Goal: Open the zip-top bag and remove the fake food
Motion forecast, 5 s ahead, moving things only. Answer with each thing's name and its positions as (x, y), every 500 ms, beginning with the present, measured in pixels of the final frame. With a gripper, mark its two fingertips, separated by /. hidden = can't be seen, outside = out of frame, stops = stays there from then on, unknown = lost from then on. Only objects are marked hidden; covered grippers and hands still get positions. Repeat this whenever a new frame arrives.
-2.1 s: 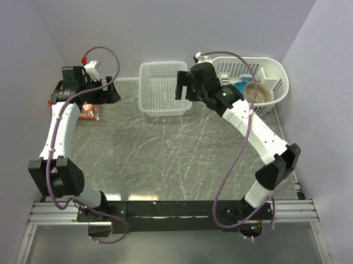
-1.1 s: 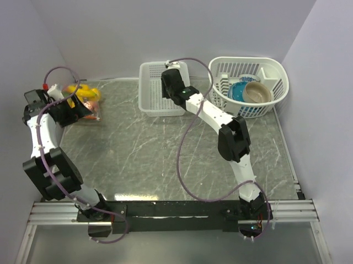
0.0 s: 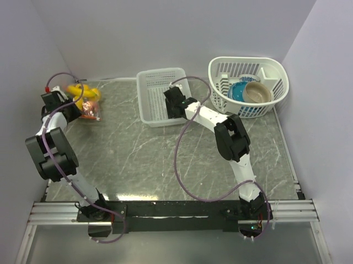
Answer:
white perforated rectangular basket: (164, 97) (170, 107) (174, 110) (183, 118) (185, 121) stops
clear zip-top bag with red zipper: (83, 102) (81, 104) (80, 104) (80, 103) (82, 101) (89, 105) (106, 124) (116, 129) (128, 125) (130, 128) (128, 132)
green and orange mango: hidden hidden hidden hidden hidden hidden (92, 125) (100, 127) (112, 121) (114, 123) (110, 125)
yellow mango: (77, 105) hidden (78, 106) (79, 104) hidden hidden (108, 123) (115, 128) (124, 122) (126, 129) (123, 132)
pink peach: (89, 108) (90, 110) (91, 110) (93, 108) (95, 106) (100, 106) (119, 113) (128, 123) (136, 126) (140, 130) (138, 133)
yellow banana: (81, 91) (81, 91) (79, 92) (80, 92) (82, 89) (83, 86) hidden hidden (127, 115) (129, 118) hidden
round orange fruit: hidden hidden hidden (66, 90) hidden hidden (97, 141) (101, 144) hidden hidden hidden
robot's left gripper: (78, 115)/(82, 112) (76, 119)/(91, 111) (72, 125)/(88, 117) (71, 123)/(86, 114) (77, 115)/(85, 110) (85, 111)/(85, 111) (100, 112)/(100, 112) (112, 115)/(112, 115) (118, 115)/(118, 115) (121, 118)/(121, 118) (117, 117)/(130, 118)
robot's right gripper: (172, 116)/(181, 114) (183, 128)/(191, 127) (185, 131)/(194, 130) (197, 142)/(204, 142) (198, 145)/(205, 144) (194, 139)/(203, 139) (173, 135)/(182, 133) (139, 126)/(151, 120) (137, 135)/(145, 125) (137, 129)/(141, 124) (137, 126)/(137, 126)

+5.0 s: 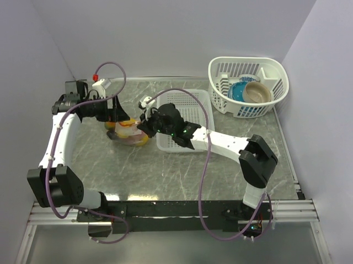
clear zip-top bag with red zipper: (128, 132) (134, 132) (139, 135) (139, 140) (140, 140) (140, 139) (140, 139) (140, 139) (140, 138) (139, 137) (138, 134)
green and orange mango: (110, 125) hidden hidden hidden hidden hidden hidden hidden (124, 126) stops
yellow mango: (123, 132) (127, 128) (131, 130) (130, 134) stops
pink peach: (138, 133) (142, 131) (144, 136) (143, 141) (145, 141) (145, 140) (145, 140) (145, 140) (146, 139) (147, 139) (149, 137)
robot's left gripper: (117, 117)/(130, 118) (130, 107)/(132, 121) (137, 99)/(139, 116) (142, 106)/(141, 116) (144, 112)/(143, 123) (144, 115)/(143, 125) (141, 106)/(141, 117) (142, 112)/(142, 121) (143, 118)/(143, 118) (142, 118)/(142, 119) (126, 113)/(126, 114)
robot's right gripper: (137, 126)/(137, 126) (143, 115)/(143, 115) (137, 123)/(137, 123) (138, 127)/(138, 127) (140, 127)/(140, 127) (141, 125)/(141, 125) (141, 125)/(141, 125) (141, 125)/(141, 125) (141, 125)/(141, 125) (143, 125)/(143, 125) (148, 122)/(148, 122)

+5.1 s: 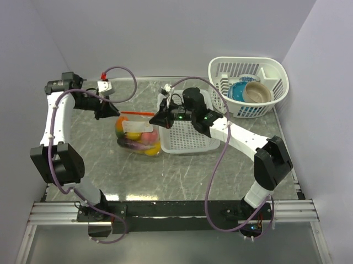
clear zip-top bag with red zipper: (138, 134) (134, 129) (135, 129) (134, 136) (133, 145) (133, 158) (134, 175) stops
green and orange mango: (121, 127) (117, 124) (120, 126) (122, 134) (121, 145) (120, 162) (117, 184) (117, 184) stops
yellow mango: (133, 134) (131, 130) (134, 131) (136, 139) (135, 149) (134, 162) (135, 182) (135, 184) stops
pink peach: (149, 137) (148, 131) (150, 132) (150, 140) (150, 148) (149, 157) (149, 175) stops
yellow banana: hidden hidden hidden (137, 130) (138, 134) (137, 146) (133, 165) (133, 166) stops
round orange fruit: hidden hidden hidden hidden hidden (122, 146) (121, 154) (121, 155) (121, 155) (121, 156) (121, 158)
robot's left gripper: (119, 113)/(119, 113) (95, 112)/(95, 112) (89, 117)/(95, 126) (112, 104)/(120, 119) (116, 119)/(122, 131) (128, 123)/(134, 132) (129, 138)/(133, 146) (124, 140)/(124, 140) (121, 136)/(123, 143) (126, 140)/(127, 149) (127, 149)/(128, 155)
robot's right gripper: (150, 121)/(150, 121) (152, 115)/(152, 115) (152, 116)/(152, 116) (149, 144)/(149, 144) (149, 144)/(153, 139) (153, 157)/(158, 149) (150, 158)/(153, 153) (150, 161)/(153, 156) (149, 168)/(152, 163) (149, 174)/(153, 167) (148, 174)/(152, 167)

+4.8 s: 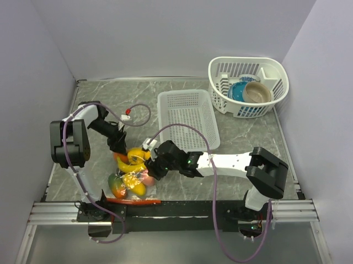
clear zip-top bag with red zipper: (133, 175) (131, 168) (126, 155) (121, 150) (118, 148) (115, 148) (114, 148) (114, 149) (116, 150) (119, 150) (120, 150)
green and orange mango: (117, 186) (119, 182) (119, 173) (120, 169) (122, 169) (122, 168) (124, 171) (129, 183) (119, 196) stops
yellow mango: (135, 185) (136, 179) (134, 167) (131, 161) (130, 160) (128, 159) (124, 158) (122, 163) (122, 163) (127, 164) (128, 164)
pink peach: (148, 178) (147, 168) (140, 152) (136, 147) (133, 146) hidden hidden hidden hidden (136, 147) (137, 148)
yellow banana: (132, 167) (129, 162) (123, 151) (119, 147) (117, 145) (116, 145) (115, 146) (115, 146) (118, 148) stops
round orange fruit: (121, 157) (117, 154) (108, 147) (103, 147) (102, 148) (101, 149) (99, 150) (99, 152) (102, 154) stops
robot's left gripper: (126, 147)/(128, 154) (129, 151)/(129, 152) (110, 138)/(110, 138) (107, 138)/(107, 138) (106, 140)/(106, 140) (103, 142)/(103, 142) (102, 142)/(102, 142) (102, 143)/(103, 143) (105, 146)/(105, 146) stops
robot's right gripper: (148, 174)/(153, 167) (147, 171)/(152, 165) (146, 169)/(152, 160) (139, 167)/(147, 155) (137, 170)/(144, 158) (133, 170)/(140, 159) (130, 160)/(135, 152) (129, 166)/(137, 154) (134, 166)/(137, 161) (138, 180)/(144, 166) (126, 200)/(129, 182)

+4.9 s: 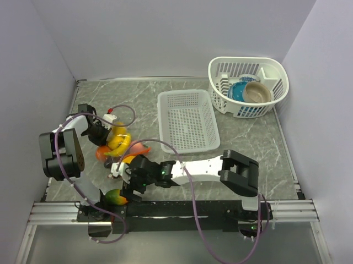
clear zip-top bag with red zipper: (120, 150) (120, 150) (120, 150) (122, 151) (122, 152) (120, 152) (118, 150) (120, 149) (122, 149) (125, 150) (129, 150)
green and orange mango: (119, 196) (119, 196) (133, 182) (173, 115) (180, 126) (178, 128) (178, 128) (179, 128) (179, 127) (180, 127) (181, 123)
yellow mango: (128, 164) (129, 164) (128, 163) (129, 165) (130, 165) (127, 166) (125, 166) (127, 166) (138, 158) (170, 130) (186, 130)
pink peach: (137, 148) (136, 147) (135, 146) (138, 148) (138, 148) (137, 148) (136, 148) hidden (140, 148) (141, 148) (144, 150)
yellow banana: (121, 148) (121, 148) (120, 148) (122, 150) (122, 151) (121, 151) (120, 153) (123, 152) (124, 152) (126, 150) (132, 149)
round orange fruit: (103, 153) (103, 154) (102, 155) (103, 156) (103, 157) (102, 155) (104, 153) (107, 152) (107, 152) (106, 152) (109, 148)
robot's left gripper: (105, 146)/(105, 146) (104, 146)/(104, 146) (101, 147)/(101, 147) (101, 147)/(101, 147) (101, 147)/(101, 147) (101, 145)/(101, 145) (107, 144)/(107, 144) (109, 144)/(109, 144) (109, 145)/(109, 145) (108, 144)/(108, 144) (109, 130)/(109, 130)
robot's right gripper: (127, 199)/(130, 182) (120, 206)/(121, 188) (135, 191)/(138, 179) (170, 121)/(181, 117) (158, 143)/(175, 133) (142, 173)/(149, 162) (128, 173)/(136, 157) (126, 172)/(134, 156) (135, 174)/(140, 164) (165, 138)/(174, 131) (176, 126)/(193, 121)

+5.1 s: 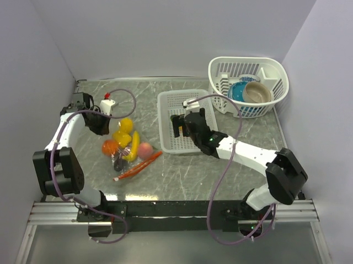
clear zip-top bag with red zipper: (129, 150) (125, 151) (124, 151) (123, 150) (122, 149) (121, 147) (121, 147) (125, 148) stops
green and orange mango: (181, 123) (182, 125) (182, 130) (178, 128) (179, 129) (180, 128) (180, 128) (181, 129) hidden (181, 128) (180, 127)
yellow mango: (188, 131) (201, 132) stops
pink peach: (145, 150) (140, 150) (138, 150) hidden hidden hidden (137, 156) (146, 153) (174, 127) (185, 140) (183, 140)
round orange fruit: (110, 147) (109, 156) (109, 156) (111, 155) stops
robot's left gripper: (109, 133)/(109, 133) (106, 148)/(106, 148) (106, 148)/(106, 148) (106, 147)/(106, 147) (106, 147)/(106, 147) (106, 148)/(106, 148) (107, 151)/(107, 151) (108, 151)/(108, 151) stops
robot's right gripper: (175, 126)/(193, 121) (156, 154)/(158, 153) (134, 166)/(142, 157) (127, 165)/(140, 153) (135, 154)/(149, 144) (127, 143)/(142, 134) (132, 143)/(144, 136) (142, 159)/(153, 149) (167, 132)/(181, 128) (167, 136)/(182, 131) (144, 152)/(146, 150)

